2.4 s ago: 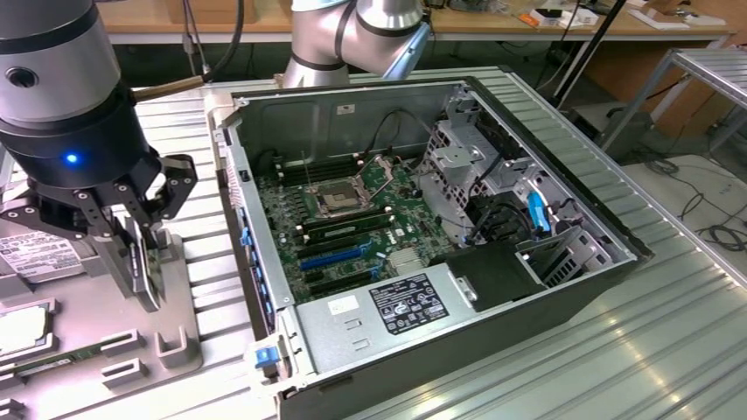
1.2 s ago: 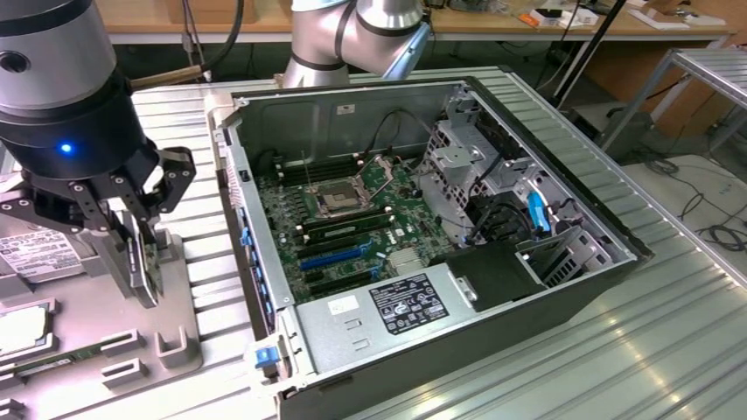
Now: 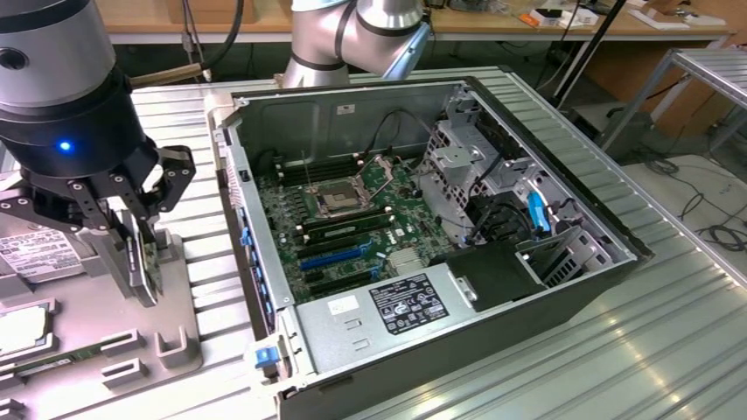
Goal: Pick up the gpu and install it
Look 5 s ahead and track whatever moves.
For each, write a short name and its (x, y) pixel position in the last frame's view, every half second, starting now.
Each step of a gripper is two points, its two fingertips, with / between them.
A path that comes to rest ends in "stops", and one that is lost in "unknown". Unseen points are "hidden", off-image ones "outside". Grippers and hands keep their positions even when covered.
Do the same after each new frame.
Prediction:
graphics card: (137, 252) (136, 251) (135, 250) (135, 250) (135, 248) (134, 246) (133, 243) (131, 240) (130, 237) (129, 234) (127, 231)
gripper: (147, 236)/(126, 241) (146, 235)/(125, 240) (146, 234)/(125, 239) (146, 233)/(125, 238) (145, 232)/(124, 237) (144, 230)/(123, 236) (143, 227)/(121, 232) (141, 223)/(120, 228) (140, 220)/(118, 225) stops

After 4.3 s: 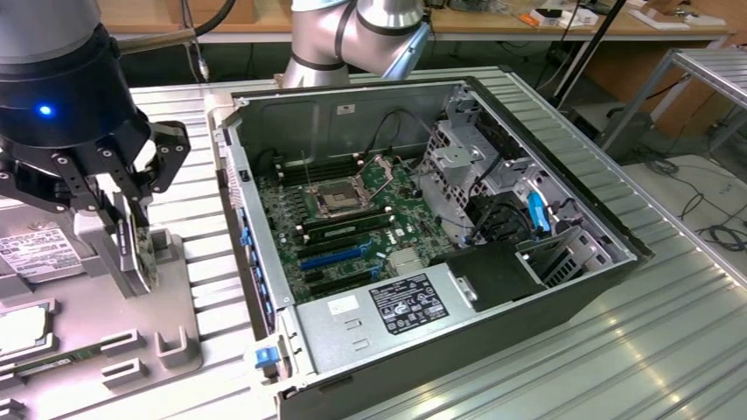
graphics card: (130, 236) (128, 232) (126, 229) (125, 225) (123, 222) (121, 218) (119, 214) (118, 211) (116, 207) (115, 203) (113, 199)
gripper: (140, 219)/(117, 224) (139, 219)/(117, 224) (138, 216)/(116, 221) (136, 211)/(113, 216) (134, 207)/(111, 212) (132, 203)/(109, 207) (130, 198)/(107, 203) (129, 195)/(105, 199) (127, 191)/(103, 196) (125, 187)/(101, 192) (123, 182)/(98, 187)

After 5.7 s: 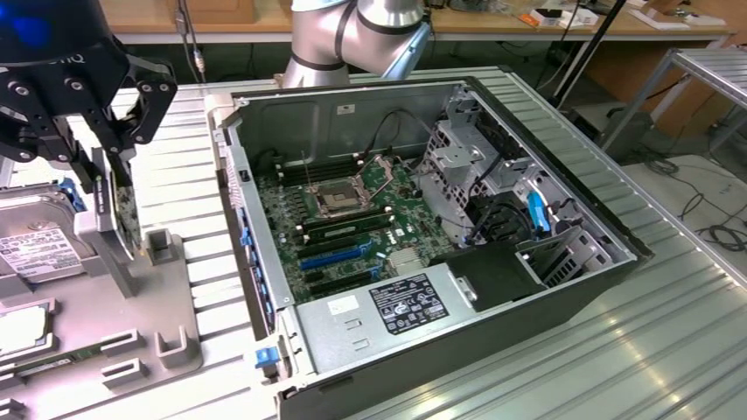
graphics card: (112, 195) (115, 194) (119, 193) (123, 192) (129, 190) (135, 189) (141, 187) (151, 185) (162, 182) (175, 179) (185, 177)
gripper: (122, 178)/(96, 182) (121, 178)/(96, 182) (127, 177)/(101, 182) (132, 176)/(107, 181) (138, 175)/(113, 179) (145, 174)/(121, 178) (152, 173)/(128, 177) (161, 171)/(137, 175) (170, 170)/(147, 174) (187, 167)/(164, 171) (194, 166)/(172, 170)

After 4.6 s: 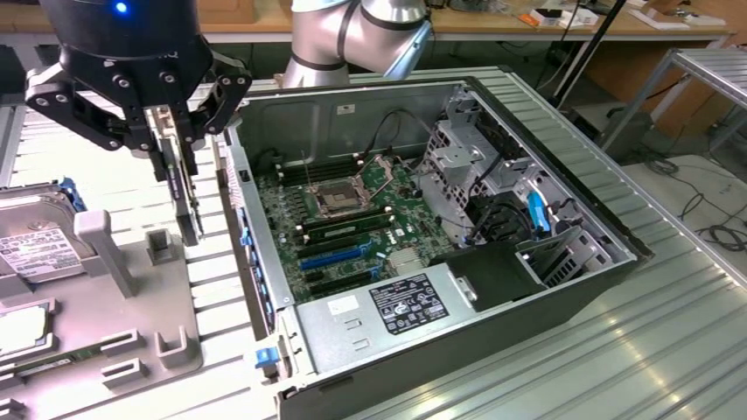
graphics card: (177, 178) (187, 177) (196, 176) (205, 174) (215, 173) (223, 171) (232, 170) (240, 169) (248, 168) (259, 166) (270, 165)
gripper: (188, 167)/(166, 171) (196, 166)/(174, 170) (204, 165)/(182, 169) (214, 163)/(193, 167) (222, 162)/(201, 166) (229, 161)/(208, 165) (237, 160)/(217, 163) (245, 159)/(225, 162) (252, 158)/(232, 161) (265, 156)/(246, 159) (273, 155)/(254, 158)

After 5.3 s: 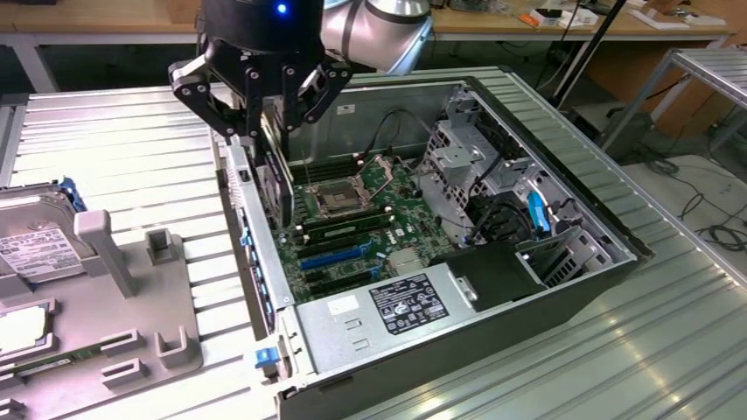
graphics card: (275, 165) (283, 163) (292, 162) (299, 161) (306, 160) (313, 159) (319, 158) (325, 157) (331, 156) (337, 156) (342, 155)
gripper: (280, 154)/(261, 157) (287, 153)/(268, 156) (295, 152)/(277, 155) (302, 151)/(284, 154) (308, 150)/(291, 153) (315, 149)/(297, 152) (320, 148)/(303, 151) (326, 147)/(309, 151) (333, 146)/(316, 150) (339, 146)/(322, 149) (345, 145)/(328, 148)

